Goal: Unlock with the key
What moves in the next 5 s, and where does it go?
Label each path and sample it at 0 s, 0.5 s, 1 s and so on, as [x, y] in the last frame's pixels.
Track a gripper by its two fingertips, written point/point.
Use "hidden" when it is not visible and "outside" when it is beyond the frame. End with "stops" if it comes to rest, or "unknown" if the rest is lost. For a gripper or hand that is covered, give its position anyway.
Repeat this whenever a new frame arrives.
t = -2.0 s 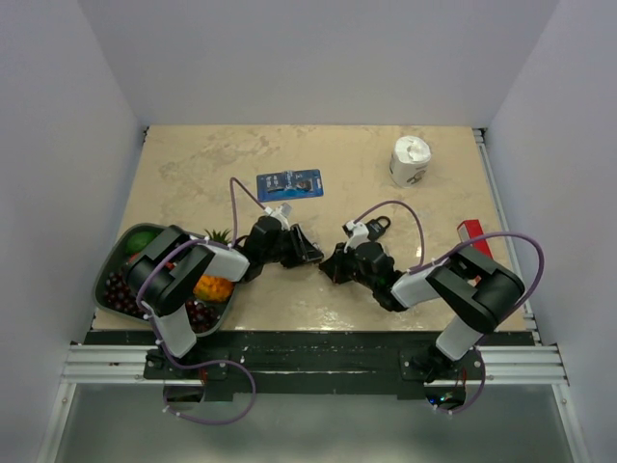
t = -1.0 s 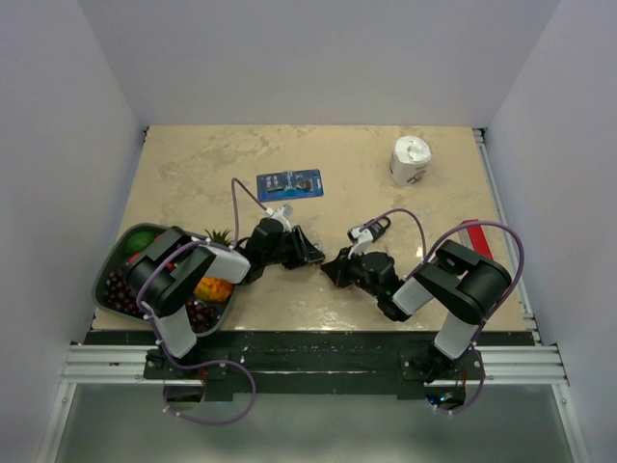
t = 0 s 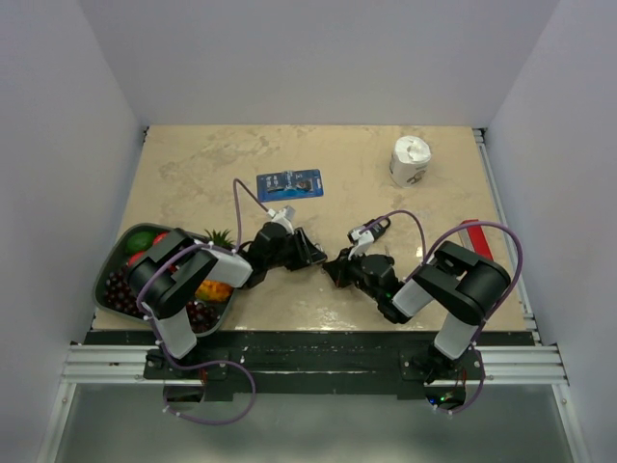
small brass padlock: [321, 254] [317, 255] [313, 255] [312, 255] [312, 254] [309, 253] [310, 252] [311, 256] [312, 259] [312, 252] [306, 255]
small silver key: [323, 264] [321, 265] [317, 265] [315, 265] [314, 265] [311, 264] [312, 264] [312, 269] [313, 272] [314, 264] [310, 269]
robot's left gripper: [318, 261]/[326, 259] [315, 262]/[322, 260] [311, 260]/[318, 257] [309, 259]/[316, 256] [309, 259]/[317, 256] [308, 257]/[315, 254] [310, 256]/[315, 255] [312, 259]/[316, 260] [312, 264]/[317, 265] [310, 253]/[316, 253] [302, 259]/[310, 258]
robot's right gripper: [324, 262]/[324, 262] [322, 263]/[322, 263] [318, 263]/[318, 263] [314, 265]/[317, 263] [314, 265]/[316, 264] [310, 264]/[312, 263] [310, 263]/[312, 262] [310, 268]/[312, 267] [311, 274]/[312, 273] [312, 262]/[316, 258] [316, 258]/[322, 252]

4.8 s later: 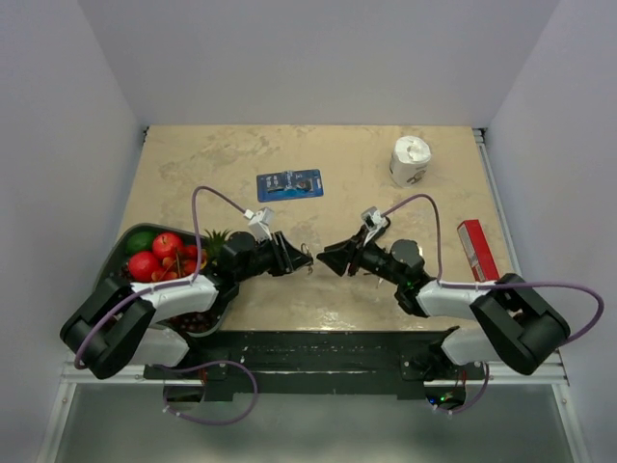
small silver key: [310, 269] [309, 268] [308, 268] [308, 267] [307, 266] [305, 266] [303, 271] [303, 277] [301, 275] [294, 268] [294, 268]
robot's left gripper: [304, 259]/[311, 258] [302, 257]/[309, 256] [301, 257]/[309, 256] [301, 257]/[309, 257] [301, 255]/[309, 255] [301, 255]/[307, 257] [304, 258]/[309, 262] [306, 265]/[309, 271] [301, 261]/[307, 265] [289, 254]/[297, 255] [290, 254]/[299, 256]
robot's right gripper: [317, 255]/[323, 249] [311, 271]/[317, 266] [308, 266]/[311, 263] [307, 265]/[308, 264] [306, 264]/[306, 264] [302, 265]/[302, 265] [302, 271]/[302, 271] [301, 279]/[301, 279] [301, 275]/[301, 275] [306, 270]/[311, 263] [299, 242]/[307, 237]

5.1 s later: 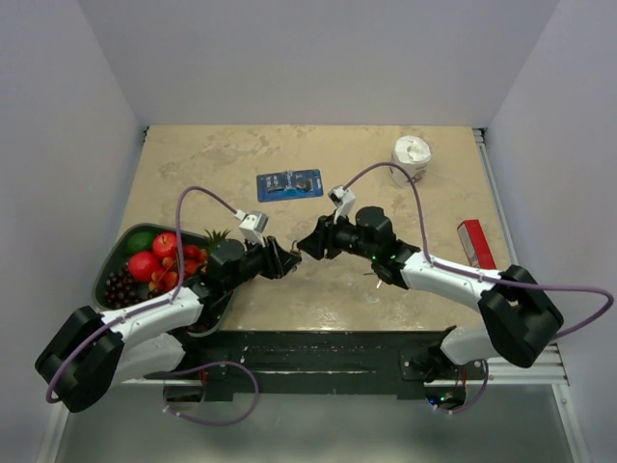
small brass padlock: [295, 255] [297, 257] [297, 256] [297, 255] [296, 252] [294, 248] [289, 239] [287, 236] stops
small silver key: [294, 268] [296, 269] [296, 268] [296, 267] [296, 265] [296, 260] [294, 251] stops
robot's left gripper: [291, 254]/[299, 257] [292, 257]/[301, 260] [293, 253]/[308, 257] [290, 254]/[311, 257] [294, 254]/[306, 256] [297, 254]/[307, 255] [288, 242]/[296, 237] stops
robot's right gripper: [298, 244]/[306, 240] [296, 250]/[300, 247] [296, 247]/[296, 247] [295, 246]/[295, 246] [293, 247]/[293, 247] [294, 246]/[299, 244] [305, 253]/[314, 247] [297, 255]/[303, 251] [294, 251]/[298, 248] stops

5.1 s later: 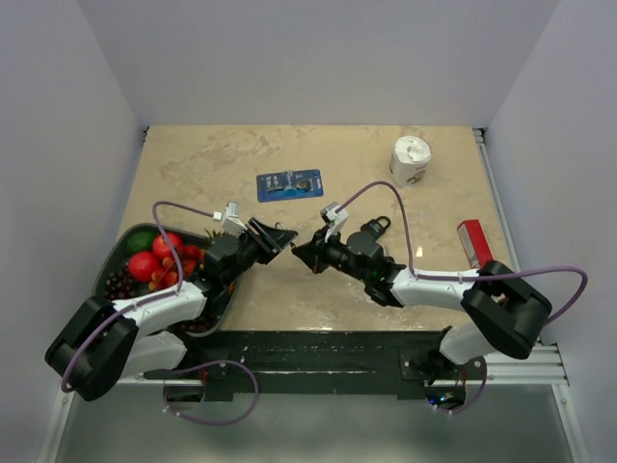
robot's left gripper: [290, 238]/[296, 233] [291, 239]/[297, 234] [291, 238]/[297, 233] [291, 240]/[297, 235] [292, 239]/[297, 235] [296, 235]/[300, 235] [299, 237]/[303, 241] [300, 239]/[303, 245] [302, 237]/[305, 244] [303, 236]/[308, 243] [295, 231]/[301, 234]
robot's right gripper: [294, 249]/[294, 249] [291, 255]/[298, 250] [290, 257]/[297, 252] [289, 253]/[298, 247] [293, 246]/[294, 245] [295, 244]/[296, 243] [297, 246]/[297, 246] [298, 248]/[298, 247] [299, 246]/[299, 246] [301, 245]/[301, 245] [317, 240]/[324, 236]

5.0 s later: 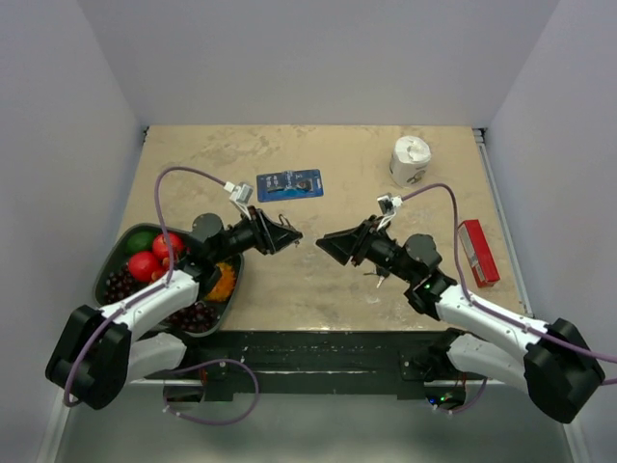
small brass padlock: [291, 231] [299, 242] [293, 262] [292, 267] [292, 264] [292, 253] [286, 253] [284, 245] [286, 232] stops
small silver key: [297, 243] [300, 258] [292, 279] [290, 282] [290, 277] [290, 262] [281, 262] [278, 256] [280, 242] stops
robot's left gripper: [295, 231]/[301, 234] [306, 248]/[306, 257] [302, 270]/[297, 280] [302, 275]/[296, 285] [303, 267]/[300, 276] [286, 249]/[294, 255] [277, 258]/[287, 262] [275, 251]/[286, 254] [275, 232]/[289, 235] [264, 223]/[290, 231] [259, 173]/[289, 189]
robot's right gripper: [317, 240]/[324, 236] [310, 225]/[317, 208] [297, 257]/[295, 237] [289, 264]/[287, 255] [291, 257]/[291, 253] [290, 237]/[290, 237] [289, 243]/[292, 241] [308, 238]/[320, 234] [317, 234]/[331, 229] [319, 232]/[335, 227] [353, 221]/[373, 222]

